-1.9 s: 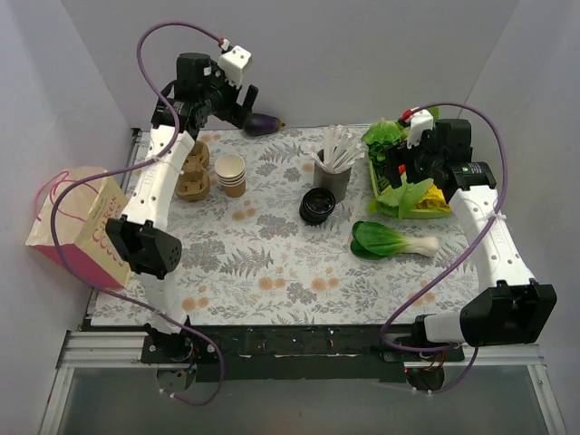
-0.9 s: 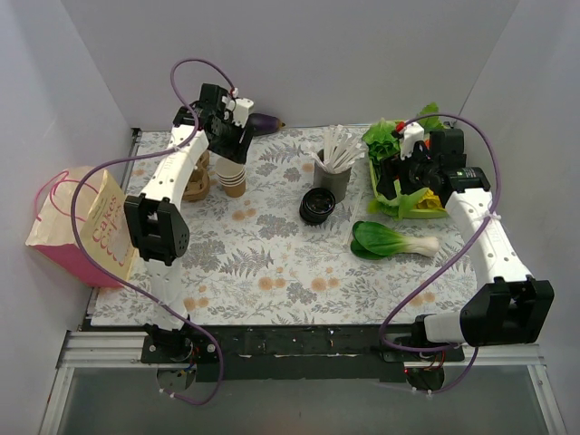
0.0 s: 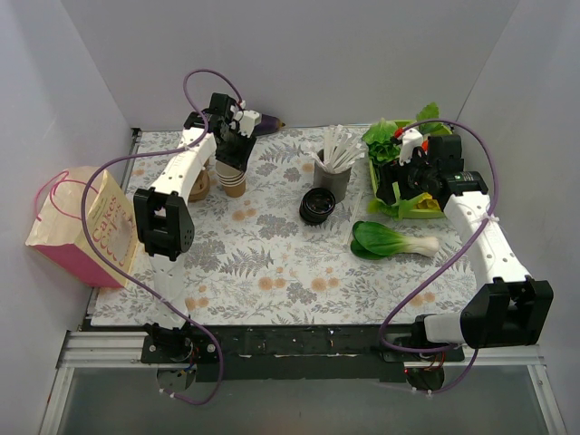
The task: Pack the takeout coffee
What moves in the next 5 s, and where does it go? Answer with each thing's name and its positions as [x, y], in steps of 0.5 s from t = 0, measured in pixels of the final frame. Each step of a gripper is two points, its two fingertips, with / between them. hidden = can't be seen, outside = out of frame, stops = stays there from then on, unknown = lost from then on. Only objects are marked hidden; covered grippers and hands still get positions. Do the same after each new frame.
brown paper cup: [231, 172] [231, 172] [231, 171] [229, 167] [228, 155] hidden [266, 250] hidden hidden hidden [275, 254]
robot's left gripper: [236, 167]/[245, 171] [239, 171]/[244, 173] [241, 172]/[242, 172] [238, 168]/[239, 169] [237, 152]/[239, 154] [265, 196]/[266, 198] [272, 255]/[273, 257] [280, 254]/[280, 256] [278, 261]/[278, 263] [278, 238]/[285, 263] [261, 192]/[282, 214]
robot's right gripper: [378, 193]/[401, 183] [378, 193]/[401, 183] [378, 193]/[401, 182] [377, 194]/[400, 184] [377, 194]/[399, 183] [370, 199]/[391, 184] [355, 230]/[362, 209] [352, 231]/[356, 209] [345, 231]/[346, 210] [330, 221]/[327, 201] [322, 213]/[318, 201]

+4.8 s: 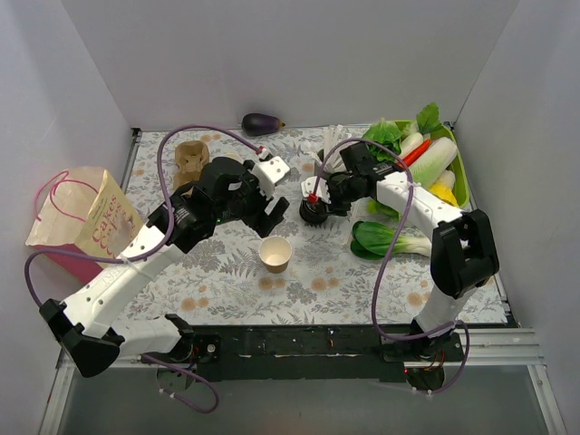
black cup lid: [315, 205] [315, 205] [315, 205] [315, 205] [315, 198] [314, 185] [295, 193] [288, 207] [293, 209] [295, 209] hidden
black cup lid: [314, 208] [314, 208] [314, 208] [314, 208] [318, 207] [323, 205] [334, 212] [340, 220] stops
robot's left gripper: [264, 195]/[284, 218] [255, 190]/[278, 211] [251, 190]/[276, 213] [252, 191]/[277, 213] [250, 187]/[276, 208] [242, 179]/[270, 199] [227, 180]/[258, 195] [245, 177]/[257, 218] [283, 188]/[281, 220] [295, 196]/[291, 219] [294, 207]/[293, 216]
robot's right gripper: [322, 215]/[319, 200] [324, 215]/[319, 202] [325, 221]/[321, 208] [326, 219]/[322, 210] [325, 216]/[324, 213] [319, 199]/[319, 197] [294, 202]/[294, 200] [291, 207]/[290, 207] [294, 207]/[293, 207] [295, 210]/[294, 210] [304, 201]/[298, 200]

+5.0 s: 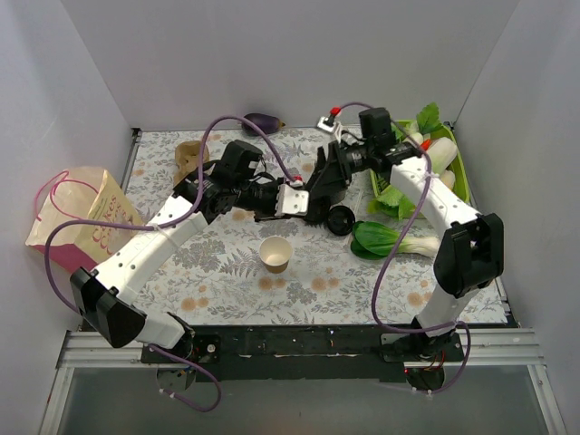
black cup lid: hidden [268, 229] [275, 244] [269, 245] [268, 246] [267, 247] [269, 247] [274, 248] [276, 249] stops
robot's left gripper: [294, 207]/[293, 216] [263, 227]/[267, 229] [268, 245]/[271, 244] [264, 243]/[268, 241] [261, 243]/[267, 241] [258, 244]/[267, 242] [261, 244]/[270, 241] [263, 245]/[273, 244] [266, 244]/[277, 244] stops
robot's right gripper: [308, 194]/[302, 192] [323, 205]/[332, 182] [301, 229]/[310, 206] [300, 232]/[308, 211] [293, 239]/[300, 219] [291, 243]/[299, 224] [290, 243]/[298, 225] [291, 247]/[299, 229] [289, 254]/[297, 236] [289, 254]/[297, 237] [287, 255]/[294, 240]

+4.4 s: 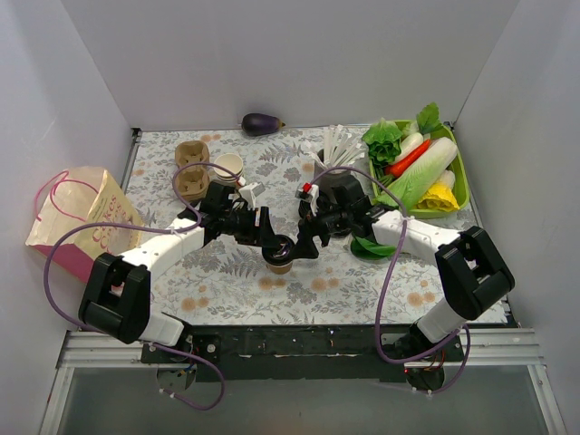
brown paper cup: [279, 256] [280, 256] [281, 256] [282, 255] [285, 254] [287, 253] [289, 246] [288, 239] [280, 242] [277, 240] [278, 238]
black cup lid: [279, 249] [280, 250] [281, 250] [281, 250] [283, 251] [284, 251] [288, 244] [288, 232] [279, 235] stops
robot's left gripper: [267, 243]/[280, 245] [268, 244]/[281, 246] [268, 245]/[280, 247] [270, 246]/[281, 247] [272, 247]/[283, 247] [272, 249]/[285, 249] [272, 244]/[286, 243] [266, 228]/[283, 229] [219, 201]/[243, 198] [214, 213]/[238, 213] [249, 248]/[266, 269]
robot's right gripper: [289, 255]/[297, 237] [286, 255]/[294, 239] [290, 257]/[295, 249] [295, 255]/[302, 253] [295, 253]/[303, 251] [295, 246]/[304, 239] [302, 243]/[313, 233] [303, 239]/[311, 219] [294, 251]/[297, 222] [287, 250]/[295, 223] [313, 232]/[327, 208]

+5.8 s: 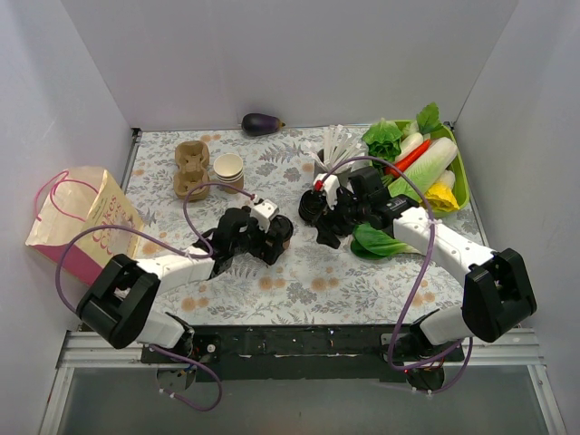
brown paper cup: [280, 234] hidden hidden [278, 190] stops
black cup lid: [279, 228] [276, 210] [277, 192] [277, 184] stops
robot's left gripper: [261, 231]/[284, 249] [261, 213]/[287, 226] [262, 194]/[287, 206] [261, 200]/[285, 212] [253, 178]/[276, 193] [237, 174]/[252, 181] [237, 170]/[250, 176] [237, 169]/[246, 175] [239, 168]/[245, 171] [239, 169]/[243, 171] [236, 170]/[238, 171]
robot's right gripper: [317, 239]/[331, 216] [321, 237]/[336, 215] [323, 236]/[338, 213] [325, 235]/[340, 213] [330, 229]/[347, 206] [330, 233]/[345, 211] [333, 239]/[348, 218] stops

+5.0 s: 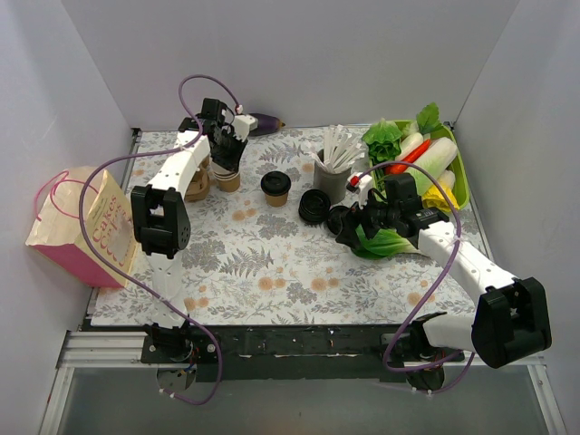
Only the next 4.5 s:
brown paper cup: [226, 169] [231, 167] [234, 162] [236, 178] [252, 235] [260, 251] [260, 247] stops
stack of paper cups: [227, 175] [233, 178] [238, 181] [238, 179] [238, 179] [238, 179] [238, 179] hidden hidden hidden
robot's left gripper: [235, 170]/[237, 171] [232, 167]/[234, 168] [242, 165]/[243, 167] [243, 145]/[244, 146] [254, 240]/[255, 241] [269, 250]/[271, 252] [276, 229]/[290, 243] [267, 192]/[282, 207] stops
robot's right gripper: [336, 238]/[353, 219] [337, 239]/[353, 221] [337, 242]/[354, 223] [343, 241]/[354, 218] [338, 258]/[340, 236] [334, 244]/[337, 225] [335, 243]/[338, 228] [336, 241]/[339, 230] [339, 242]/[341, 232] [338, 237]/[338, 235]

